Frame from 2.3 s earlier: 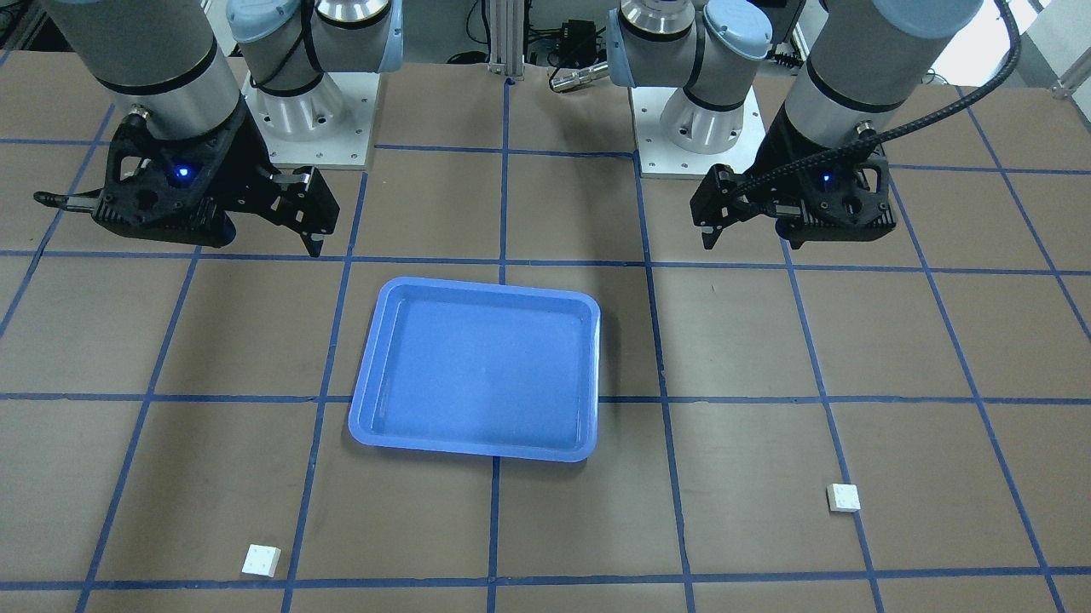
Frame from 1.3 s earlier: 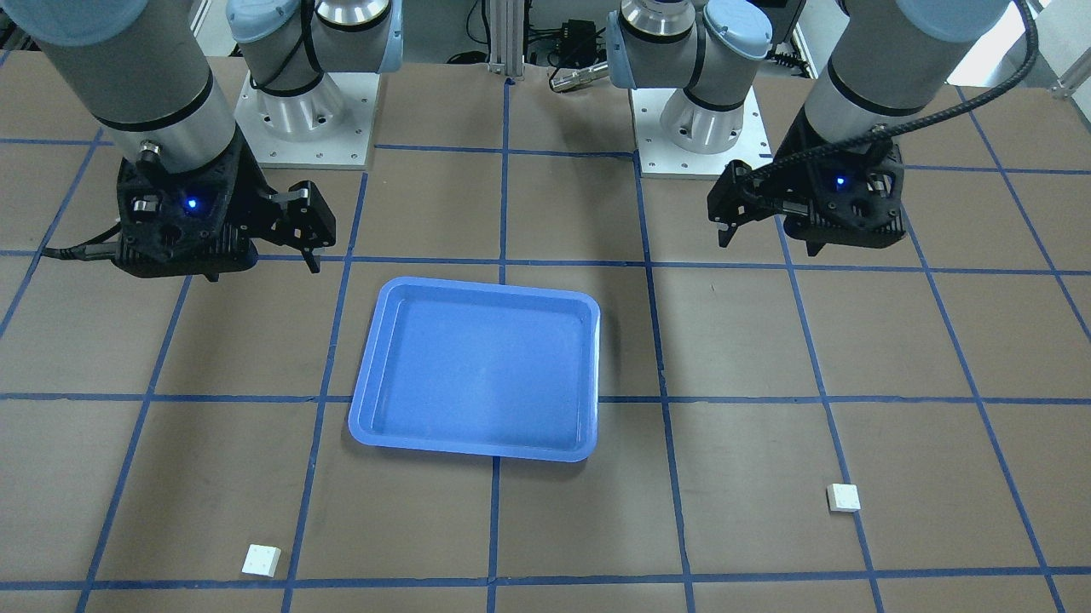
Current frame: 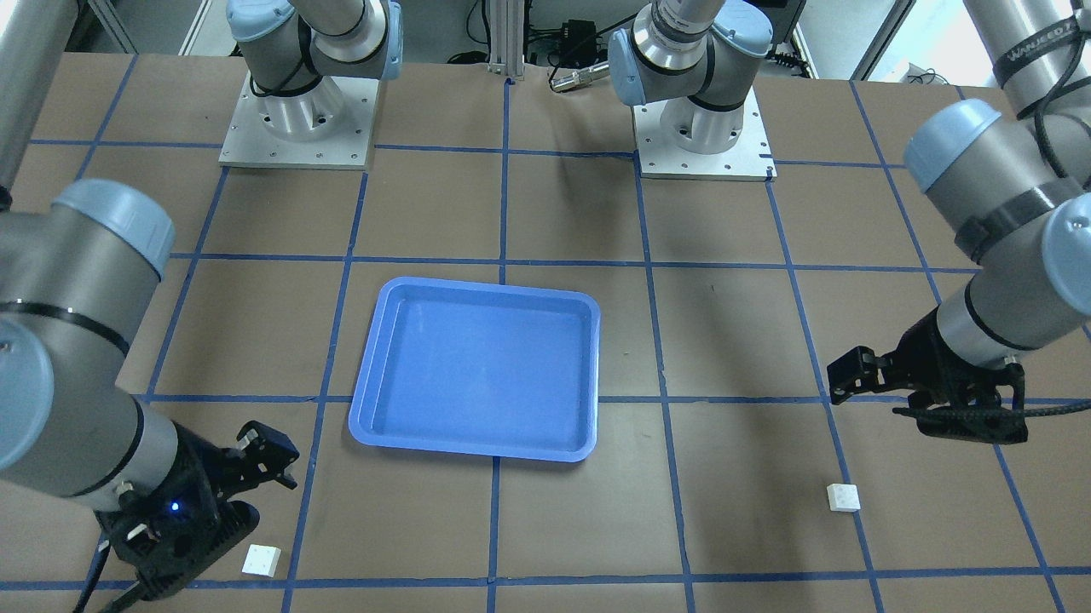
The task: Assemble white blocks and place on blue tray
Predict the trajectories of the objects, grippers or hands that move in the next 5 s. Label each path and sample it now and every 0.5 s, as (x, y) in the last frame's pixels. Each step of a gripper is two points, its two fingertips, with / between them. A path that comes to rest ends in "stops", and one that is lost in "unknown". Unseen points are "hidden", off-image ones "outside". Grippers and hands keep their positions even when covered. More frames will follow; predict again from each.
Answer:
white block: (261, 560) (261, 560) (261, 560) (261, 560) (261, 560) (261, 560) (261, 560) (261, 560) (263, 546) (266, 521) (297, 457)
white block: (842, 497) (842, 497) (842, 497) (838, 496) (813, 490) (787, 483) (769, 479) hidden hidden hidden hidden
robot's left gripper: (893, 451)/(825, 442) (883, 500)/(818, 487) (871, 505)/(810, 492) (866, 504)/(817, 495) (854, 502)/(830, 498) (820, 492)/(795, 490) (714, 462)/(688, 460) (606, 405)/(580, 402) (547, 371)/(523, 368) (522, 368)/(498, 365) (510, 369)/(487, 366)
robot's right gripper: (290, 518)/(227, 588) (246, 535)/(198, 609) (224, 541)/outside (249, 523)/(221, 596) (263, 529)/(237, 598) (256, 534)/(226, 607) (260, 523)/(231, 593) (274, 526)/(251, 587) (271, 545)/(260, 573) (270, 532)/(259, 562) (307, 427)/(300, 455)

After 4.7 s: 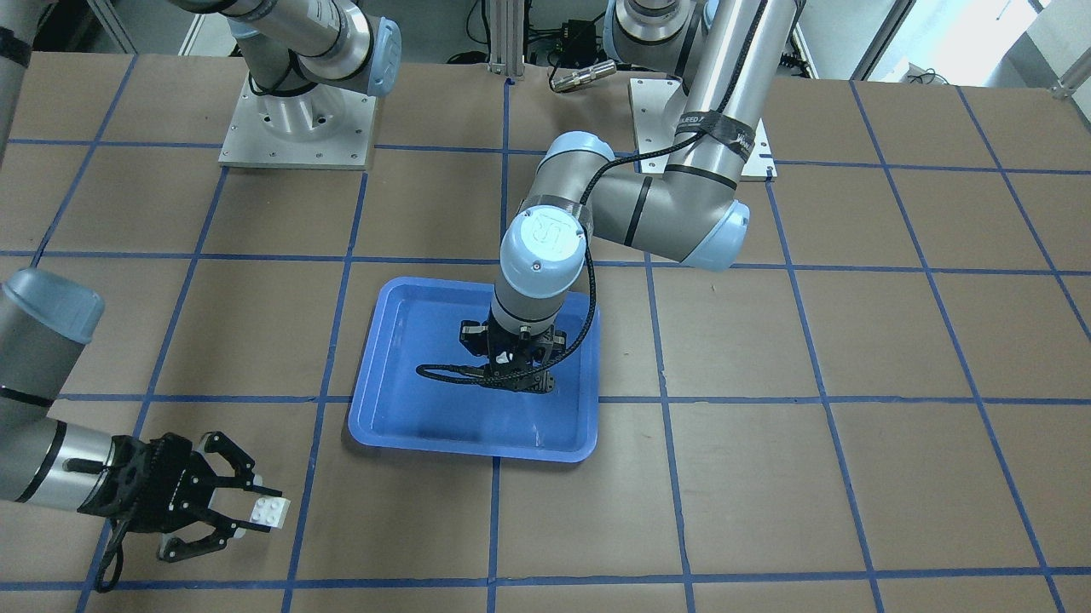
white block: (268, 511) (319, 416) (367, 348) (403, 345) (422, 352) (441, 360) (450, 360) (458, 358) (465, 358) (471, 360) (477, 361)
robot's left gripper: (515, 365)/(492, 362) (508, 371)/(485, 368) (503, 368)/(480, 366) (503, 366)/(476, 364) (521, 362)/(461, 358) (553, 366)/(490, 363) (634, 360)/(566, 357) (708, 342)/(635, 341) (752, 315)/(678, 315) (765, 292)/(690, 291) (786, 279)/(710, 277)
robot's right gripper: (282, 495)/(272, 524) (330, 382)/(324, 407) (381, 334)/(378, 358) (411, 337)/(410, 358) (424, 345)/(422, 366) (443, 355)/(442, 376) (458, 352)/(458, 372) (463, 351)/(463, 371) (470, 353)/(470, 374) (473, 354)/(473, 375) (478, 351)/(479, 372)

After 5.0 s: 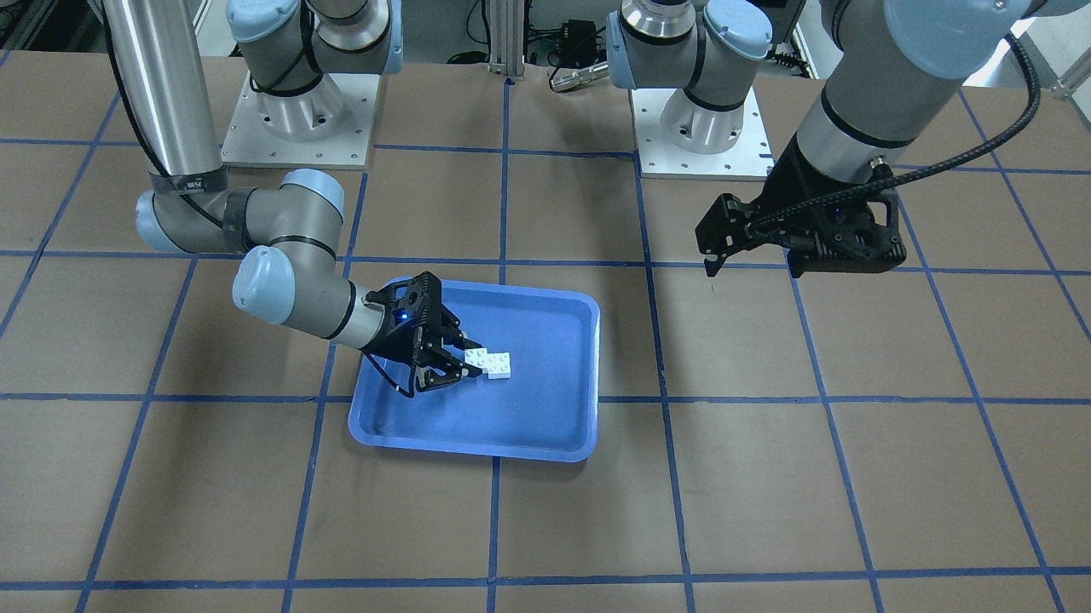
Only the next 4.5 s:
robot's left gripper: (786, 279)/(710, 277) (784, 277)/(708, 276) (780, 275)/(705, 273) (780, 273)/(705, 271) (783, 266)/(708, 264) (803, 249)/(726, 250) (805, 238)/(727, 239) stops
robot's right gripper: (478, 351)/(479, 372) (479, 352)/(479, 372) (479, 353)/(479, 374) (474, 334)/(473, 387) (454, 345)/(438, 402) (407, 333)/(368, 392) (361, 278)/(294, 327) (297, 218)/(203, 239) (289, 207)/(195, 205) (296, 218)/(204, 212)

